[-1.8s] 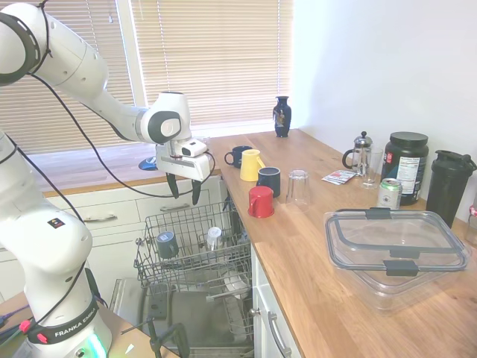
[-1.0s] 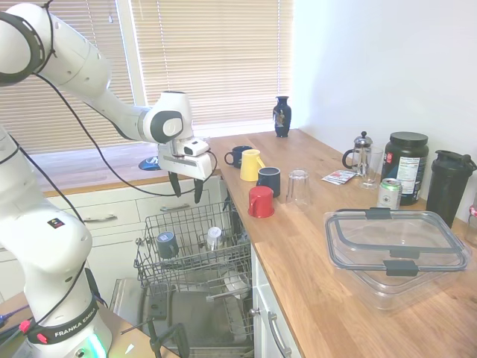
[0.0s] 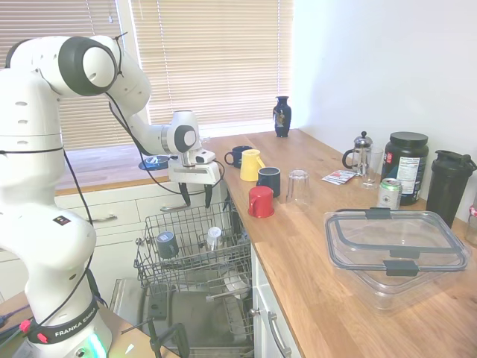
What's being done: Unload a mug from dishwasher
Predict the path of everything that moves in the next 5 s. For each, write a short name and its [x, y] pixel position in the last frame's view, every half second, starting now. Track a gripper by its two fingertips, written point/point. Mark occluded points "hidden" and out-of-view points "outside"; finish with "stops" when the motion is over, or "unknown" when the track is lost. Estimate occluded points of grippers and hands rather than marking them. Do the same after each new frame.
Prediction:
gripper: [208, 204]/[190, 203] [210, 216]/[192, 215] [208, 226]/[191, 225] [210, 236]/[193, 234] [211, 240]/[194, 238] [215, 243]/[198, 241] [219, 242]/[202, 241] [219, 243]/[203, 242] [217, 244]/[204, 243] [213, 244]/[208, 244] [215, 239]/[215, 239]

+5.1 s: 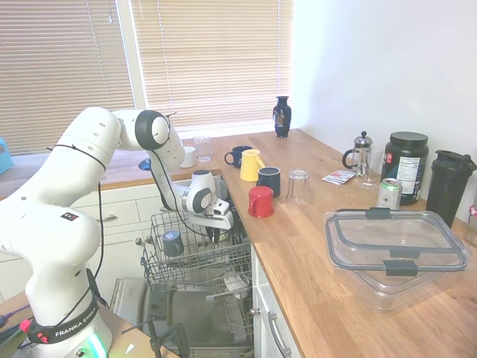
white mug: [220, 232] [221, 224] [215, 216] [212, 210] [216, 200] [219, 186] [226, 174] [229, 175] [235, 178] [241, 181] [245, 182]
gripper: [216, 239]/[215, 239] [217, 232]/[217, 232] [211, 226]/[210, 226] [206, 221]/[206, 221] [209, 213]/[209, 213] [214, 196]/[213, 196] [220, 186]/[219, 186] [223, 185]/[222, 185] [230, 189]/[229, 189] [236, 192]/[235, 192] [239, 193]/[238, 193]

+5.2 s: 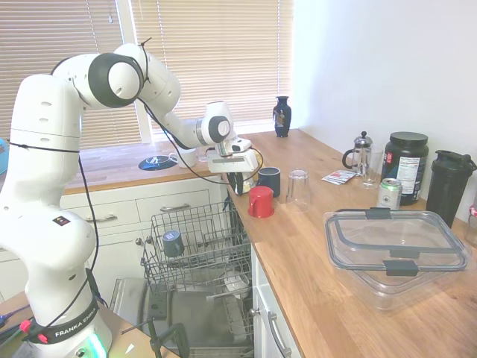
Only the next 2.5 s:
gripper: [240, 192]/[239, 192] [240, 192]/[239, 192] [240, 192]/[239, 192] [246, 192]/[239, 192] [248, 192]/[234, 191] [244, 189]/[226, 188]

